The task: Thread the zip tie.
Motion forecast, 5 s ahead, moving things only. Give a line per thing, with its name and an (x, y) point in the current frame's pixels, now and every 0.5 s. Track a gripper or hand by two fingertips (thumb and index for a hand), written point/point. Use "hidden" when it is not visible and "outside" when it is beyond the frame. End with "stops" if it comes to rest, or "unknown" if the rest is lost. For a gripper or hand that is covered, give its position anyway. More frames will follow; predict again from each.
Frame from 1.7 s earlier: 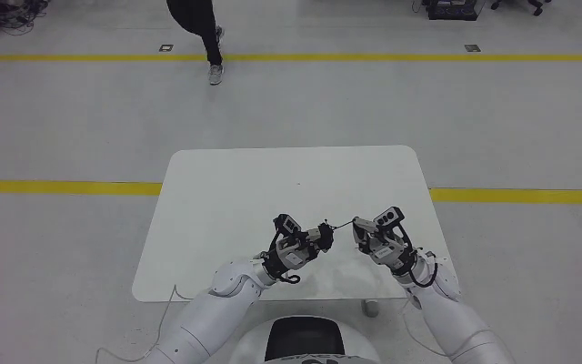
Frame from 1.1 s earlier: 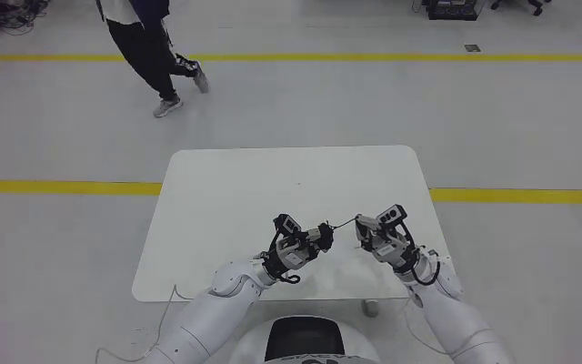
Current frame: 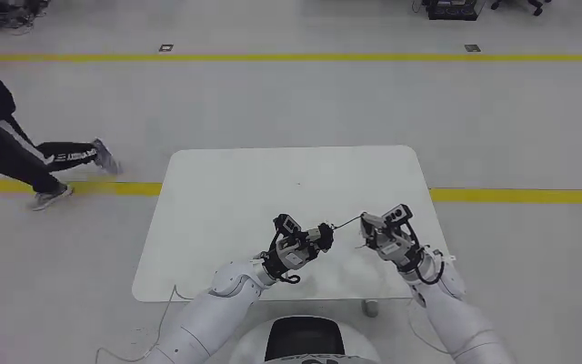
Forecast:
robot's right gripper: (361, 215)/(361, 215) (365, 214)/(364, 214) (363, 216)/(363, 217) (342, 237)/(342, 238) (341, 239)/(341, 240) (363, 234)/(339, 259) (369, 227)/(336, 257) (352, 233)/(338, 245) (347, 234)/(340, 240) (348, 235)/(342, 241) (344, 240)/(343, 240)

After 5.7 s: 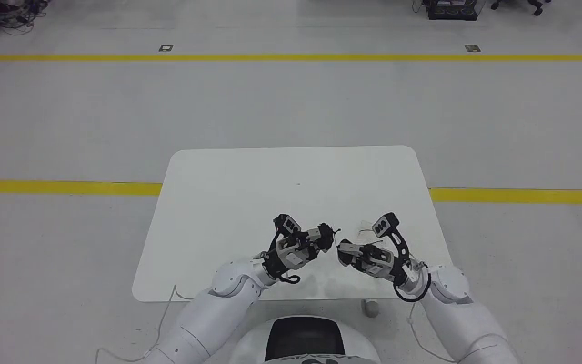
robot's right gripper: (337, 247)/(337, 247) (334, 249)/(334, 249) (330, 254)/(330, 255) (333, 249)/(333, 250) (354, 236)/(334, 257) (359, 228)/(332, 253) (341, 234)/(333, 242) (339, 236)/(335, 239) (340, 236)/(336, 239) (337, 239)/(337, 239) (334, 241)/(334, 241)

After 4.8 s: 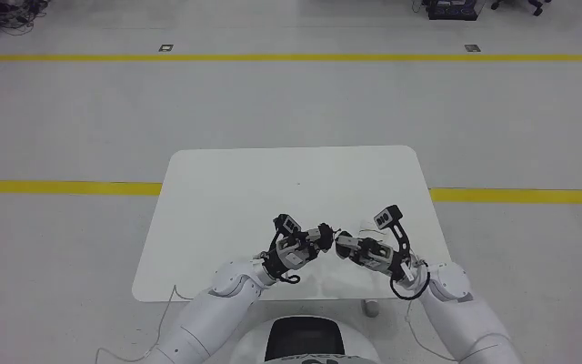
robot's left gripper: (332, 230)/(331, 229) (332, 230)/(331, 229) (333, 229)/(333, 229) (337, 236)/(337, 235) (334, 229)/(334, 229) (334, 227)/(334, 226) (333, 225)/(332, 225) (328, 217)/(328, 216) (334, 220)/(334, 220) stops
robot's right gripper: (335, 239)/(335, 240) (333, 244)/(333, 244) (339, 240)/(339, 240) (354, 232)/(353, 233) (345, 244)/(345, 244) (347, 245)/(347, 245) (370, 227)/(357, 241) (344, 232)/(368, 216) (334, 238)/(360, 215) (330, 237)/(352, 215) (329, 234)/(341, 222)

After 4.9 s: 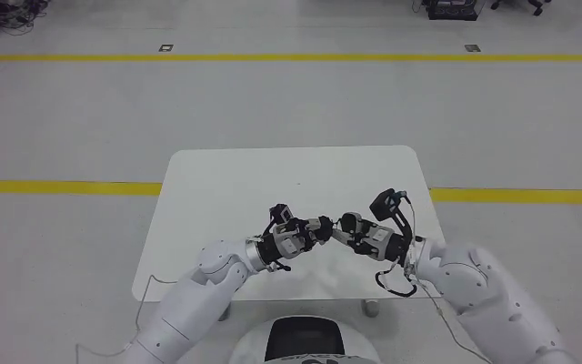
robot's right gripper: (330, 234)/(341, 222) (334, 228)/(335, 227) (330, 236)/(338, 226) (330, 238)/(339, 227) (332, 236)/(335, 232) stops

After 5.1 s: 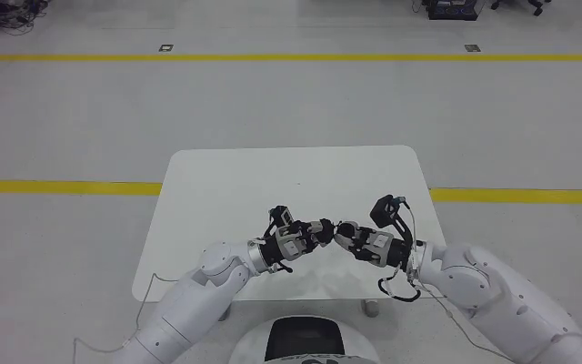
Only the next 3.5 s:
black zip tie: (338, 232) (337, 233) (336, 234) (337, 235) (339, 237) (336, 234) (325, 225) (314, 216)
robot's left gripper: (333, 225)/(333, 225) (333, 226)/(333, 225) (333, 226)/(333, 225) (333, 224)/(332, 224) (336, 228)/(336, 227) (331, 220)/(331, 219) (311, 206)/(311, 206) (300, 203)/(299, 202)
robot's right gripper: (332, 238)/(336, 232) (331, 238)/(336, 232) (333, 235)/(333, 235) (333, 239)/(333, 239) (333, 243)/(333, 243) (338, 240)/(338, 239) (357, 226)/(360, 223) (371, 213)/(384, 208)

